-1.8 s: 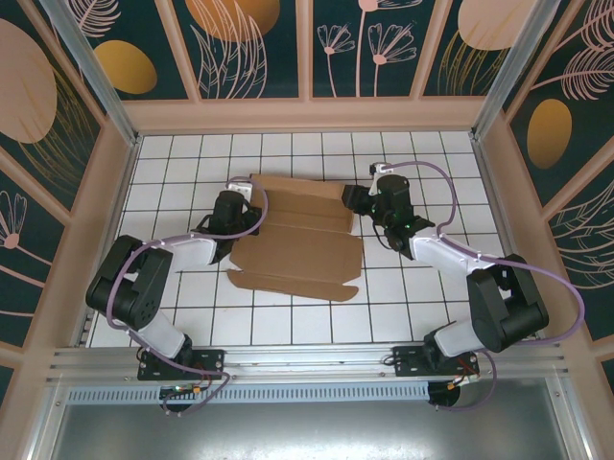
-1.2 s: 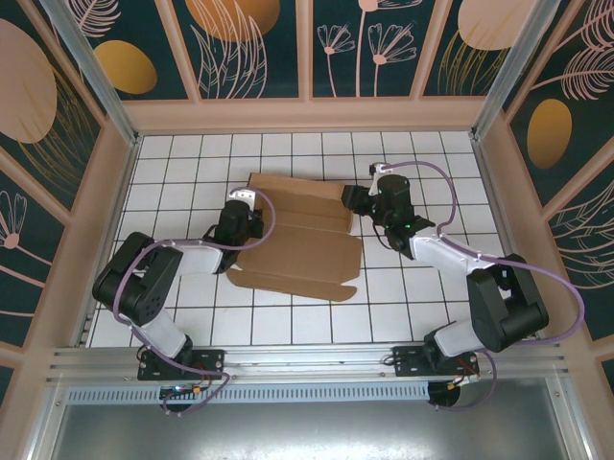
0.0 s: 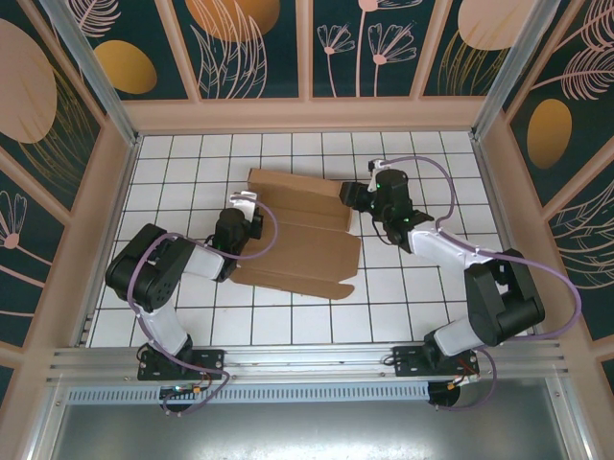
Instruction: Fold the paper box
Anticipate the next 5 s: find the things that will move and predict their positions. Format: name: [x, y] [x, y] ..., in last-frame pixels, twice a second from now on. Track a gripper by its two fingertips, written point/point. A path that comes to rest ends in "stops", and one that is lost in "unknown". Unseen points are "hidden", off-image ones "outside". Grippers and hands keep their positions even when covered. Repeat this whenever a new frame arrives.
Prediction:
brown cardboard box: [296, 235] [296, 235] [297, 238] [296, 238] [296, 240] [295, 241] [295, 243] [296, 244] [296, 244] [294, 247] [292, 249]
robot's left gripper: [253, 205]/[254, 205] [252, 208]/[252, 208] [253, 208]/[254, 208] [249, 207]/[257, 209] [247, 202]/[260, 205] [250, 194]/[264, 198] [248, 199]/[263, 203] [248, 202]/[260, 205] [248, 202]/[250, 203] [248, 202]/[251, 202] [246, 204]/[259, 206]
robot's right gripper: [344, 187]/[360, 189] [339, 189]/[358, 192] [336, 194]/[356, 197] [336, 195]/[354, 198] [336, 195]/[353, 197] [334, 197]/[351, 198] [333, 197]/[350, 198] [333, 196]/[350, 197] [333, 196]/[349, 197] [334, 199]/[349, 201] [333, 201]/[348, 203]

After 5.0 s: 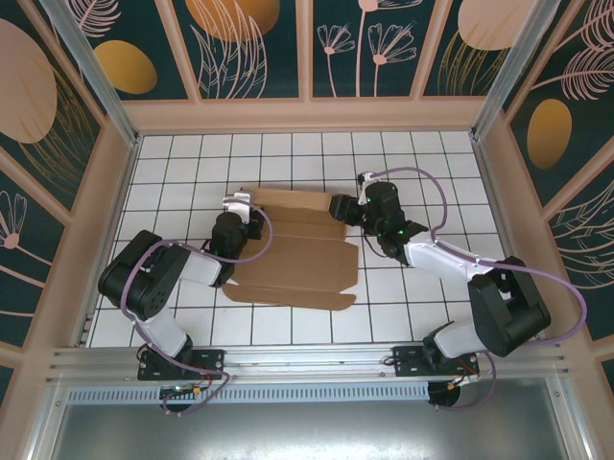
robot's left gripper: [246, 205]/[258, 206] [244, 211]/[256, 212] [241, 215]/[251, 216] [244, 214]/[245, 214] [240, 214]/[250, 213] [229, 214]/[243, 212] [205, 199]/[233, 192] [221, 199]/[241, 193] [216, 200]/[240, 191] [206, 185]/[232, 178] [222, 187]/[250, 179]
robot's right gripper: [333, 202]/[348, 203] [334, 201]/[349, 202] [334, 201]/[349, 202] [332, 202]/[347, 203] [330, 203]/[345, 204] [330, 202]/[346, 204] [330, 202]/[345, 203] [329, 201]/[344, 203] [330, 205]/[351, 205] [340, 194]/[349, 193] [332, 199]/[332, 198]

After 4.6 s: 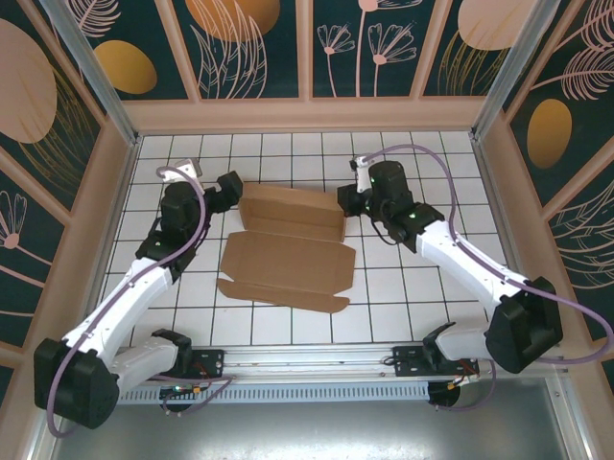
brown cardboard box: [289, 246] [287, 243] [285, 239] [280, 220] [277, 212] [256, 213] [251, 213] [249, 216] [256, 209] [268, 195] [272, 190]
robot's left gripper: [202, 184]/[232, 174] [219, 186]/[247, 178] [206, 189]/[235, 179] [191, 172]/[221, 159] [191, 148]/[222, 135] [201, 155]/[232, 144] [202, 164]/[233, 152] [206, 169]/[236, 158] [205, 168]/[235, 157] [204, 166]/[234, 155] [212, 184]/[240, 174]
robot's right gripper: [339, 191]/[343, 190] [332, 196]/[332, 196] [330, 185]/[330, 185] [346, 184]/[346, 184] [325, 233]/[333, 233] [299, 184]/[325, 174] [264, 154]/[283, 143] [265, 181]/[279, 172] [296, 193]/[305, 188] [329, 220]/[343, 215] [320, 195]/[335, 191]

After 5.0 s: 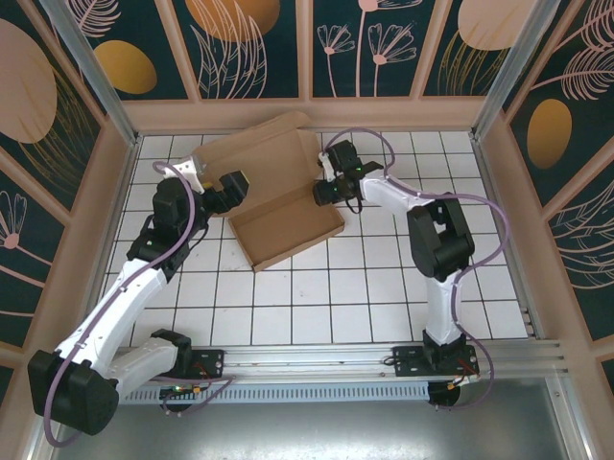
brown cardboard box: [272, 190] [272, 190] [272, 191] [275, 193] [275, 193] [280, 193] [283, 193] [283, 193] [281, 194] [280, 198] [301, 199]
robot's left gripper: [212, 184]/[240, 174] [212, 183]/[239, 173] [212, 181]/[239, 172] [210, 182]/[239, 173] [192, 177]/[224, 165] [188, 176]/[222, 163] [179, 167]/[210, 153] [177, 173]/[203, 155] [181, 171]/[207, 154] [177, 168]/[204, 151] [179, 170]/[206, 157]
robot's right gripper: [320, 196]/[335, 191] [325, 205]/[332, 202] [329, 211]/[331, 210] [330, 211]/[346, 206] [327, 202]/[342, 200] [340, 223]/[349, 223] [348, 161]/[365, 159] [331, 162]/[341, 157] [330, 163]/[330, 163] [322, 163]/[322, 162] [345, 170]/[346, 170]

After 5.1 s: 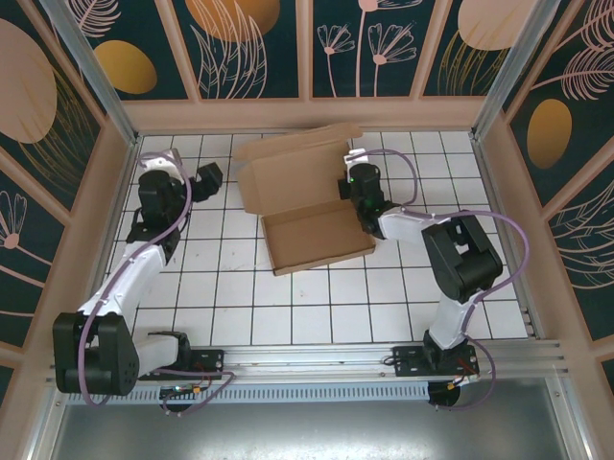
brown cardboard box: [306, 198] [308, 198] [306, 198] [310, 196] [311, 195] [313, 197] [320, 202] stops
robot's left gripper: [185, 174]/[213, 165] [233, 194]/[249, 193] [241, 192]/[252, 191] [254, 186]/[254, 186] [264, 184]/[264, 184] [263, 185]/[263, 185] [265, 191]/[266, 191] stops
robot's right gripper: [352, 170]/[352, 170] [355, 171]/[356, 171] [354, 172]/[354, 171] [356, 173]/[356, 173] [358, 174]/[358, 174] [357, 175]/[358, 175] [363, 178]/[368, 178] [367, 161]/[388, 159] [366, 113]/[380, 125] [358, 132]/[364, 155] [353, 130]/[358, 154]

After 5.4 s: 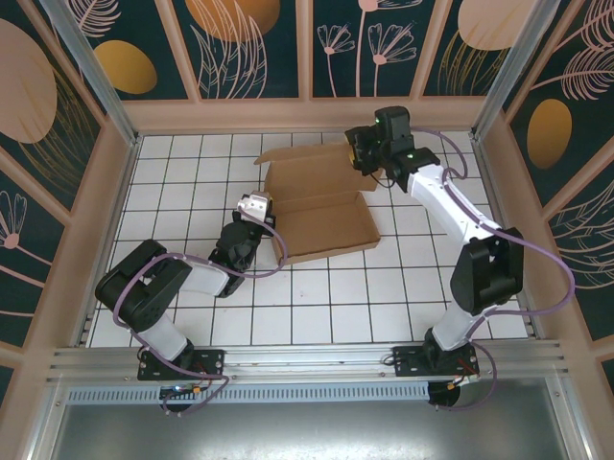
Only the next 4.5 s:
brown cardboard box: [320, 201] [322, 205] [326, 204] [325, 206] [330, 214] [326, 204] [327, 204] [327, 203] [327, 201] [321, 199]
robot's left gripper: [266, 194]/[266, 194] [266, 195]/[266, 195] [252, 196]/[268, 199] [215, 203]/[230, 198] [222, 175]/[240, 170] [229, 190]/[251, 192] [252, 184]/[271, 191] [253, 186]/[270, 192] [260, 194]/[268, 197] [262, 191]/[262, 191]
robot's right gripper: [348, 138]/[350, 152] [350, 162]/[350, 162] [346, 160]/[346, 160] [348, 167]/[348, 167] [356, 175]/[356, 177] [370, 145]/[375, 158] [388, 149]/[406, 143] [380, 167]/[394, 154] [371, 161]/[382, 150] [371, 163]/[371, 162]

